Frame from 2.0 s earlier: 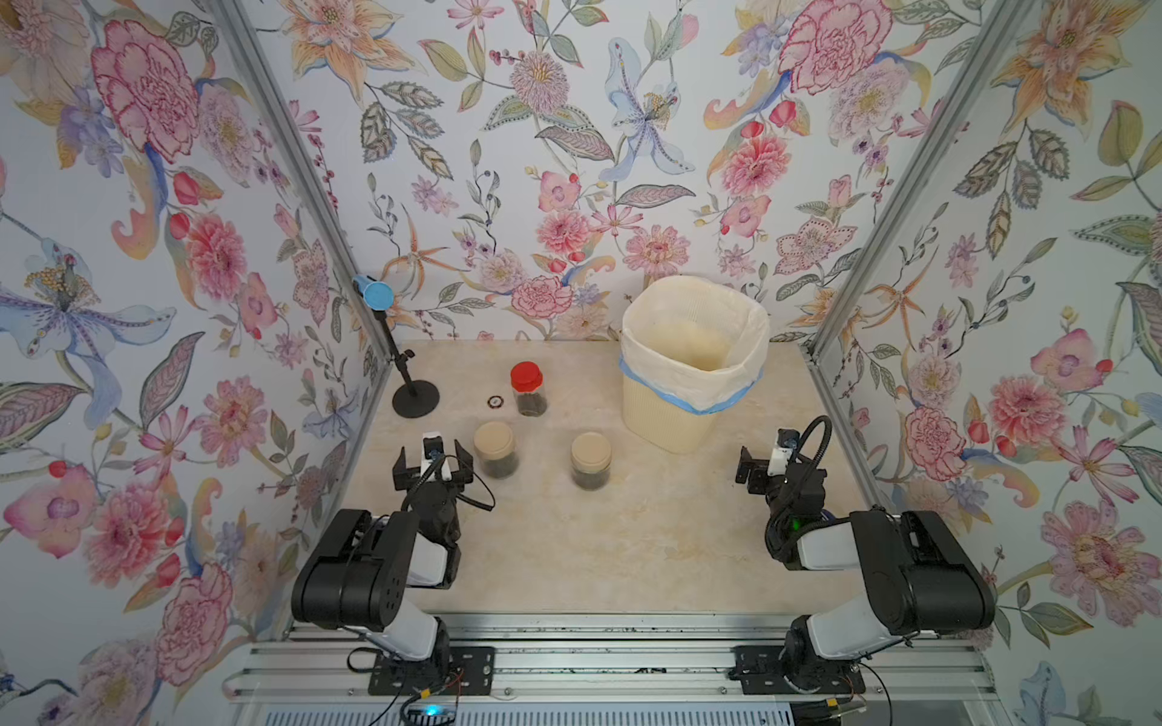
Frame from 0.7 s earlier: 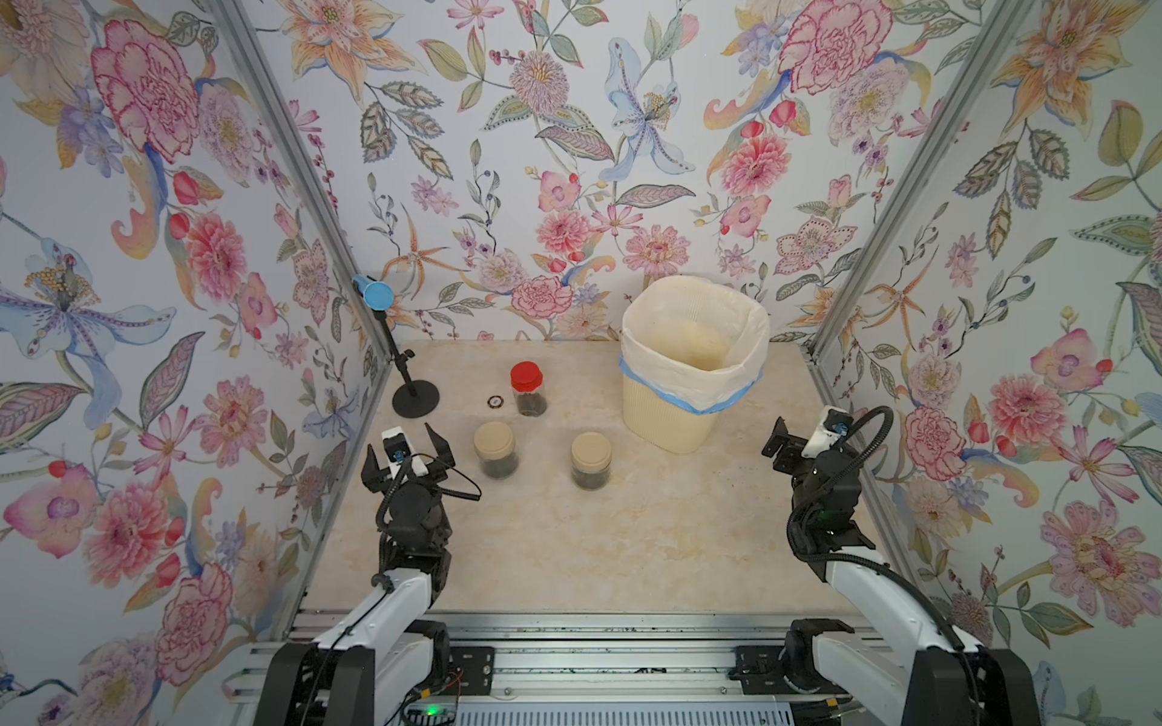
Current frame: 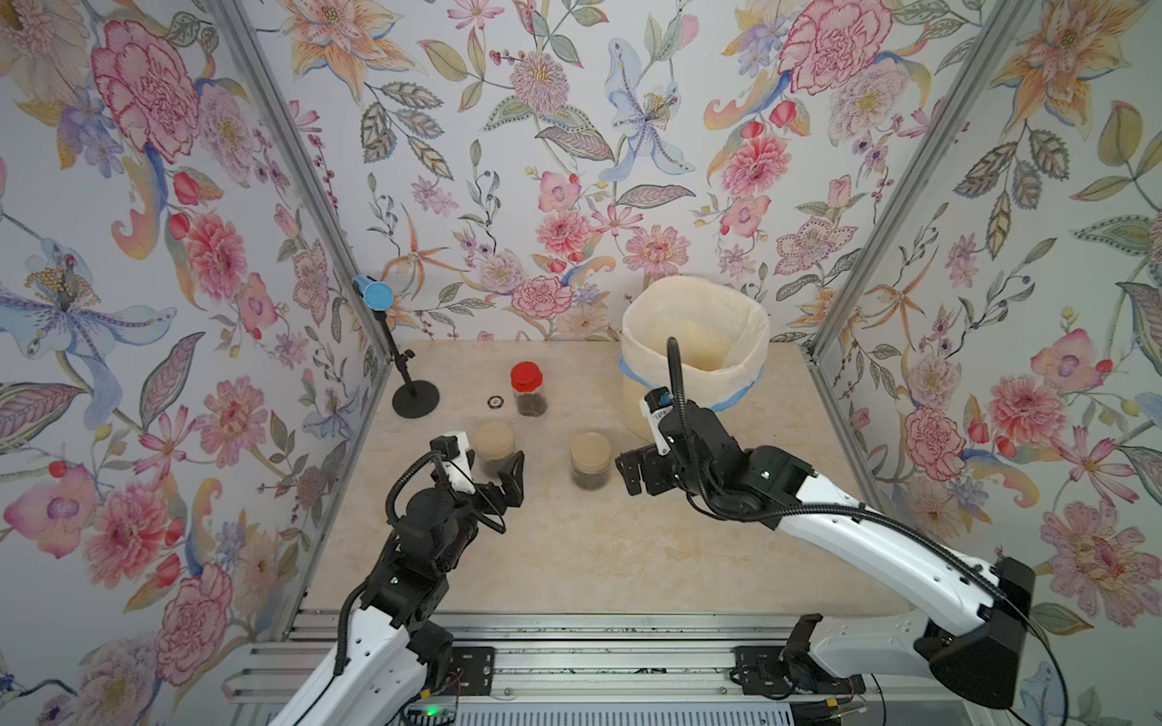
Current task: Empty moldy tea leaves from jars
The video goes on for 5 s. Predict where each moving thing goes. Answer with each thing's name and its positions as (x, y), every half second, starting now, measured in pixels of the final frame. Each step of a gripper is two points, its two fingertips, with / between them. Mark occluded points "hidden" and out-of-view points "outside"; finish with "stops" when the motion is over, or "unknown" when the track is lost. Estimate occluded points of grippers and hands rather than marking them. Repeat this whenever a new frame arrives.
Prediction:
clear glass tea jar: (590, 463) (590, 463) (590, 463) (590, 463) (590, 463) (590, 463) (590, 463) (590, 463) (604, 465) (620, 472) (629, 484)
beige jar lid: (590, 448) (590, 448) (590, 448) (590, 448) (590, 448) (590, 448) (590, 448) (591, 449) (613, 451) (635, 455) (647, 466)
robot's left gripper: (477, 453)/(523, 455) (501, 502)/(541, 505) (505, 511)/(544, 518) (509, 513)/(548, 521) (513, 513)/(551, 522) (513, 513)/(551, 522) (513, 513)/(550, 522) (525, 520)/(562, 534) (550, 492)/(589, 525) (597, 460)/(633, 502) (623, 461)/(654, 508)
robot's right gripper: (618, 461)/(665, 445) (571, 448)/(615, 430) (575, 456)/(617, 438) (567, 455)/(608, 439) (566, 462)/(607, 445) (568, 471)/(608, 453) (571, 470)/(609, 453) (572, 468)/(607, 453) (590, 453)/(627, 442) (619, 472)/(655, 464) (626, 479)/(659, 474)

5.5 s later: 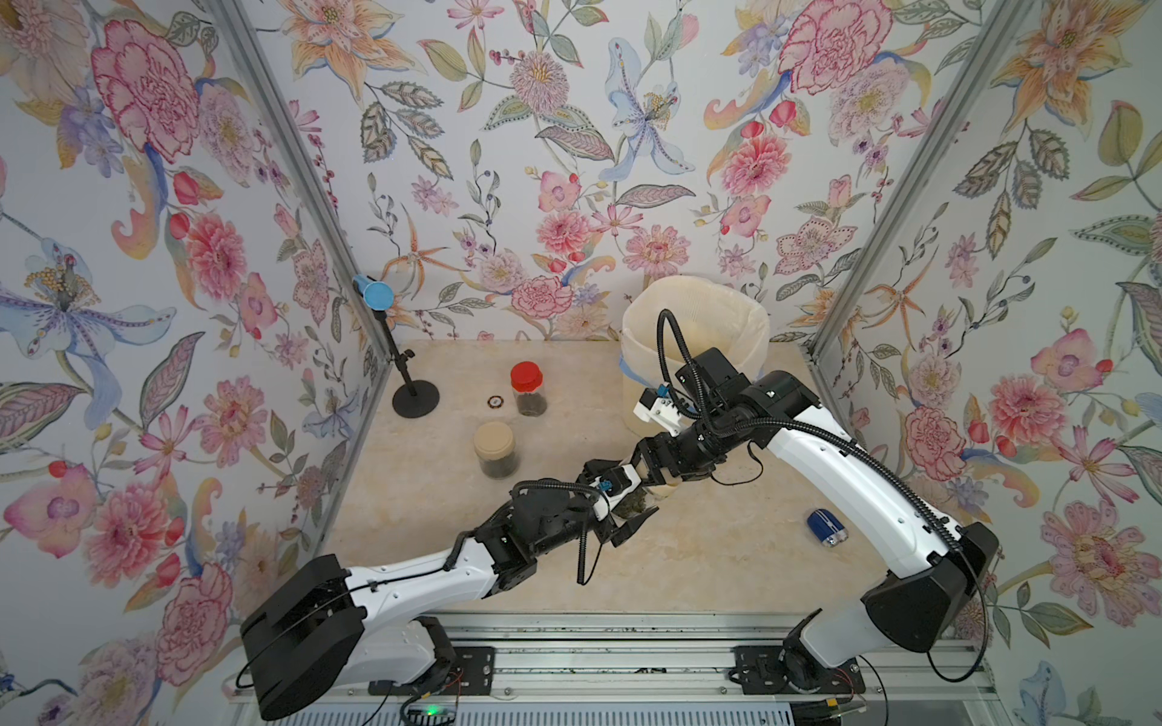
clear glass tea jar: (637, 495) (637, 497) (634, 503) (630, 506) (628, 508) (620, 509) (616, 506) (616, 506) (618, 502) (615, 498) (606, 503)
beige jar lid: (657, 476) (657, 477) (654, 483) (650, 486) (648, 488) (638, 487) (637, 478) (664, 463) (741, 472) (792, 478) (786, 481)
robot's left gripper: (632, 467)/(657, 509) (630, 467)/(656, 511) (627, 472)/(652, 515) (624, 476)/(648, 519) (625, 480)/(649, 524) (616, 486)/(639, 530) (616, 488)/(637, 533) (617, 484)/(638, 531) (619, 478)/(641, 526) (613, 475)/(636, 524) (606, 479)/(629, 529)
robot's right gripper: (624, 484)/(656, 481) (623, 481)/(657, 480) (624, 474)/(659, 479) (627, 475)/(663, 481) (630, 484)/(661, 483) (625, 491)/(646, 480) (631, 498)/(642, 474) (645, 479)/(657, 458) (719, 454)/(745, 446) (774, 466)/(813, 484) (769, 471)/(806, 487)

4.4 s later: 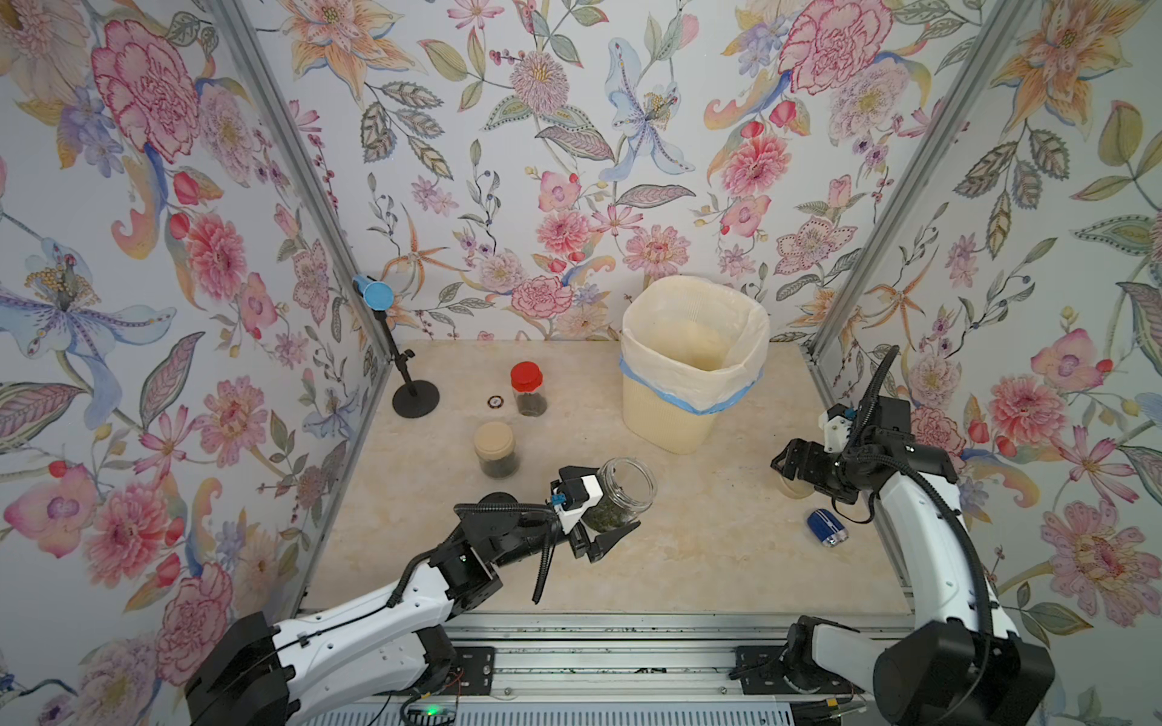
clear glass tea jar: (617, 497) (606, 503) (605, 503) (603, 503) (603, 497) (599, 445) (585, 378) (579, 370) (572, 373) (576, 377) (602, 379)
cream bin with liner: (692, 363) (692, 363) (692, 363) (692, 363) (692, 363) (692, 363) (692, 363) (685, 374) (658, 408) (648, 438) (646, 439)
robot's left gripper: (617, 474)/(639, 523) (607, 480)/(630, 530) (604, 479)/(628, 529) (603, 481)/(627, 530) (599, 478)/(623, 528) (595, 422)/(627, 466) (573, 362)/(608, 396) (570, 357)/(606, 391) (559, 358)/(596, 396) (567, 363)/(602, 400) (597, 363)/(629, 399)
robot's right gripper: (773, 464)/(811, 481) (769, 470)/(805, 488) (764, 472)/(808, 489) (781, 420)/(825, 442) (755, 340)/(787, 363) (743, 335)/(765, 346) (749, 348)/(758, 350) (749, 350)/(753, 352) (715, 374)/(719, 374) (707, 408)/(715, 408) (738, 376)/(781, 393)

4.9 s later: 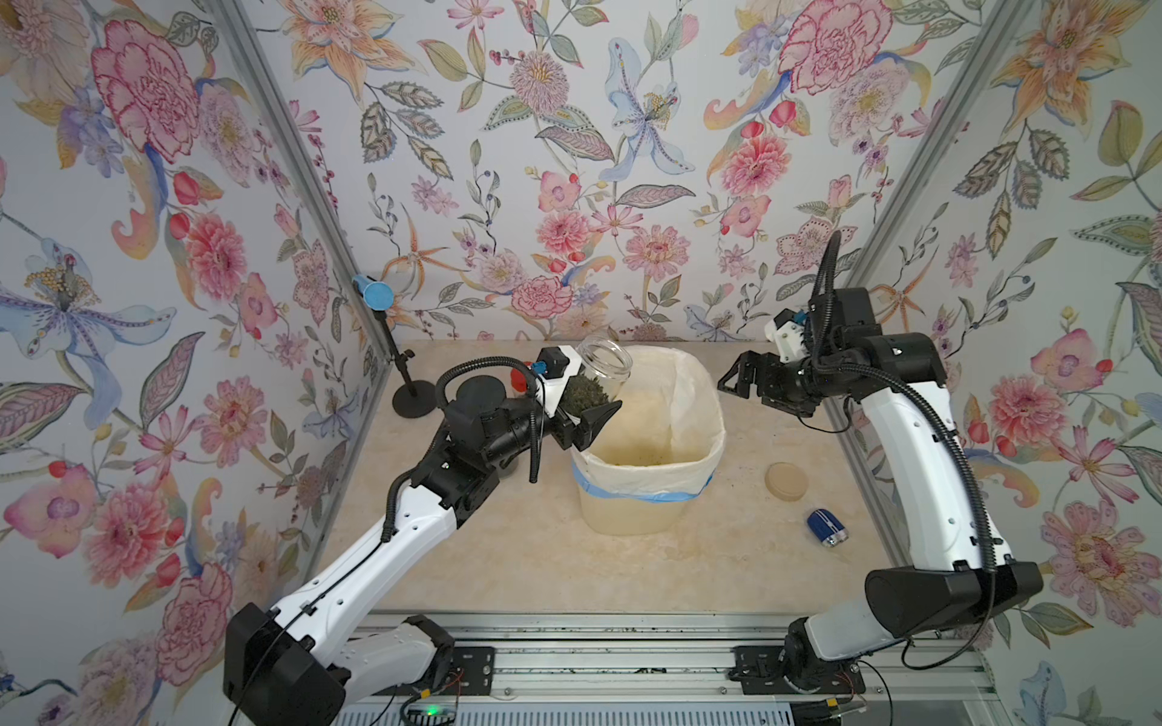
clear glass tea jar: (594, 381) (634, 372) (645, 370) (650, 372) (648, 372) (630, 376) (619, 374) (614, 375) stops
robot's left gripper: (589, 367)/(621, 403) (629, 358)/(661, 396) (640, 361)/(672, 397) (642, 358)/(675, 395) (637, 359)/(673, 399) (612, 369)/(652, 413) (597, 367)/(638, 407) stops
robot's right gripper: (719, 385)/(761, 400) (709, 376)/(734, 375) (665, 360)/(685, 354) (635, 367)/(656, 358) (629, 369)/(651, 359) (617, 369)/(638, 366) (613, 363)/(630, 371) (615, 361)/(625, 379) stops

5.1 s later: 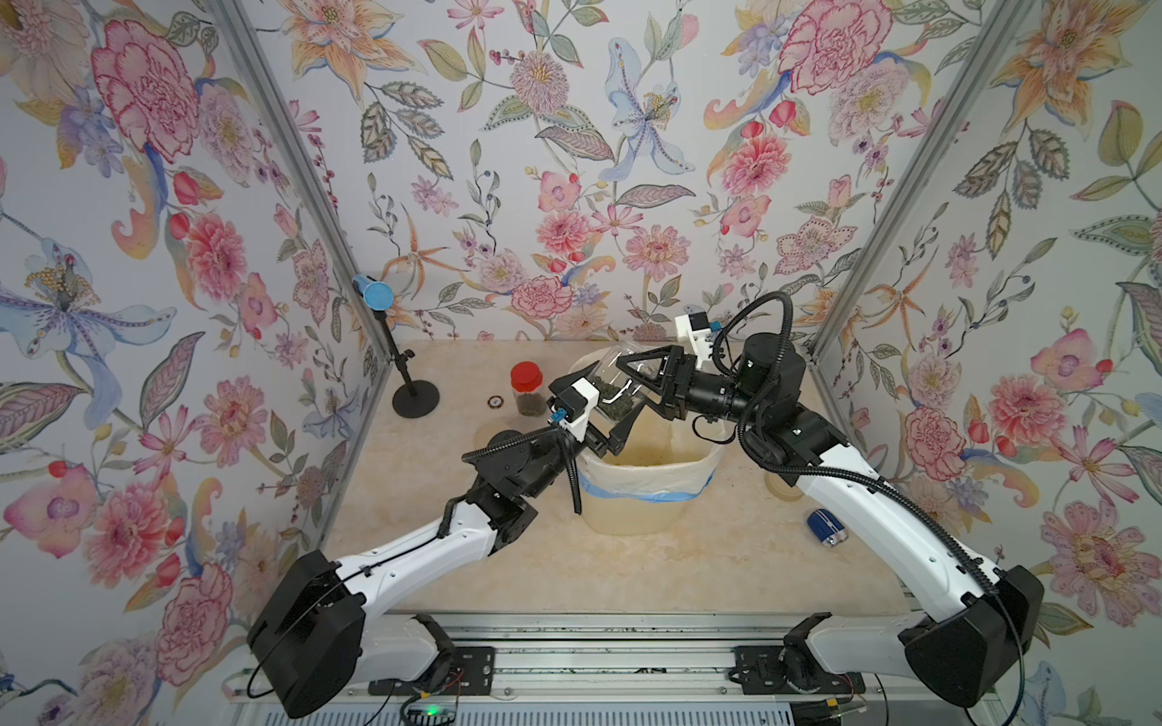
clear glass tea jar: (614, 385) (623, 381) (619, 361) (640, 381) (639, 413) (624, 437) (618, 425) (619, 411) (620, 430) (621, 432) (614, 410)
cream bin with liner: (646, 439) (646, 439) (646, 439) (646, 439) (646, 439) (640, 441) (637, 441) (637, 441) (637, 441) (620, 441) (608, 441)
robot's left gripper: (603, 366)/(643, 401) (606, 365)/(645, 400) (600, 349)/(642, 382) (603, 384)/(645, 405) (621, 430)/(660, 447) (596, 432)/(637, 451) (607, 427)/(646, 444) (604, 406)/(647, 420) (598, 417)/(638, 435) (591, 431)/(629, 447) (595, 400)/(637, 411)
robot's right gripper: (618, 362)/(625, 384) (652, 355)/(663, 379) (745, 335)/(755, 358) (753, 373)/(761, 392) (764, 406)/(766, 420) (761, 409)/(762, 425) (757, 410)/(758, 426) (750, 419)/(751, 436) (744, 426)/(747, 445) stops

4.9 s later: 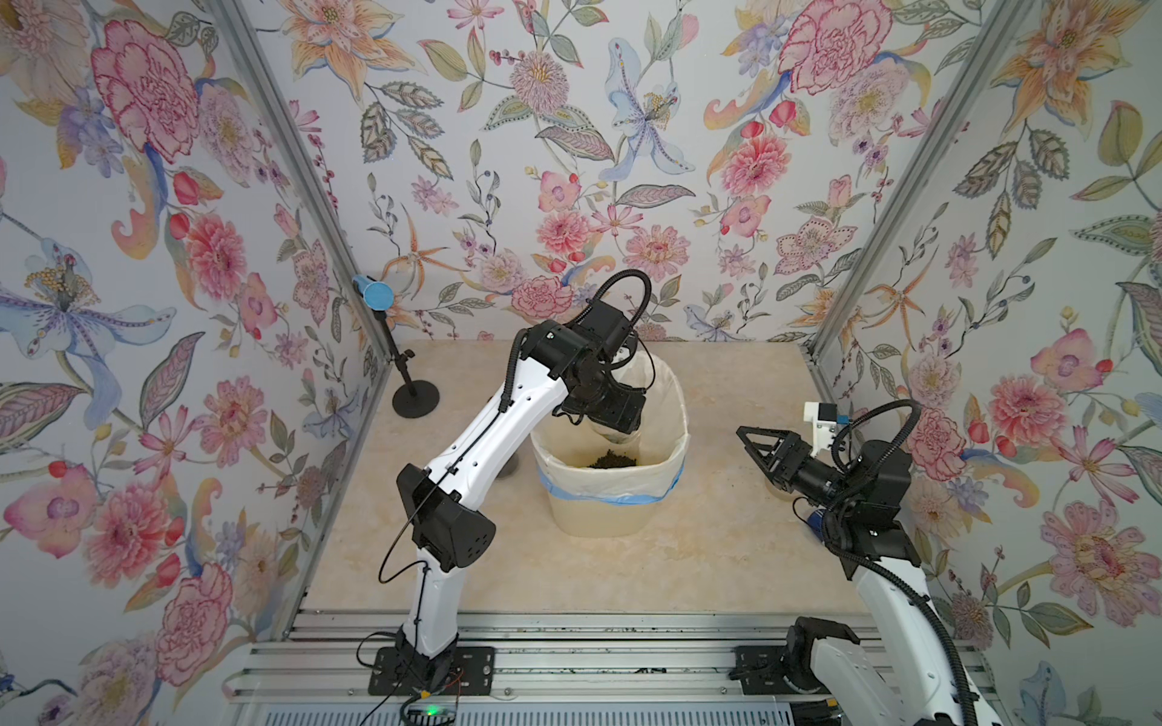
clear glass tea jar: (616, 414) (610, 394) (619, 397) (619, 397) (619, 397) (619, 398) (621, 398) (624, 394) (623, 365) (615, 360) (640, 351)
robot's left gripper: (596, 412)/(636, 425) (586, 390)/(630, 400) (592, 394)/(634, 405) (590, 399)/(632, 411) (589, 397)/(631, 408) (588, 399)/(630, 410) (585, 389)/(633, 401) (553, 368)/(602, 377) (490, 392)/(544, 405) (515, 370)/(566, 382) (514, 362)/(565, 376)
robot's right gripper: (739, 430)/(746, 446) (710, 423)/(733, 398) (629, 439)/(654, 383) (597, 438)/(621, 378) (589, 425)/(610, 371) (590, 425)/(612, 375) (591, 429)/(613, 379) (607, 421)/(631, 375) (602, 367)/(631, 348) (606, 348)/(629, 342) (615, 353)/(642, 341)

